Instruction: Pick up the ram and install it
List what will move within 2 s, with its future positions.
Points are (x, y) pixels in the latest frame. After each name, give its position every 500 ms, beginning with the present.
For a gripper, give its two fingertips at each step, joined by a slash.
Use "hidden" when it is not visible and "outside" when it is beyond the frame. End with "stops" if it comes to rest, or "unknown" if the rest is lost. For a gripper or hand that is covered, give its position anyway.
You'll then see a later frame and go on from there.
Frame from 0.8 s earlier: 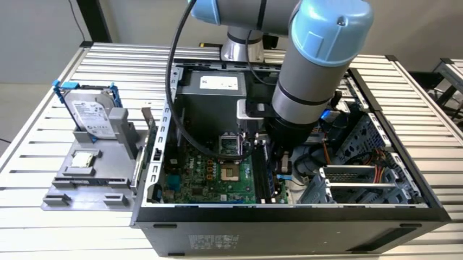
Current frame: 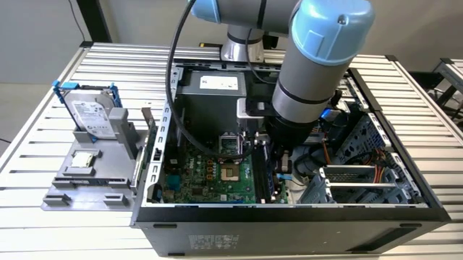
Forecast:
gripper: (271, 165)/(271, 165) (274, 159)/(274, 159) (276, 153)/(276, 153) (279, 146)/(279, 146) (282, 138)/(282, 138)

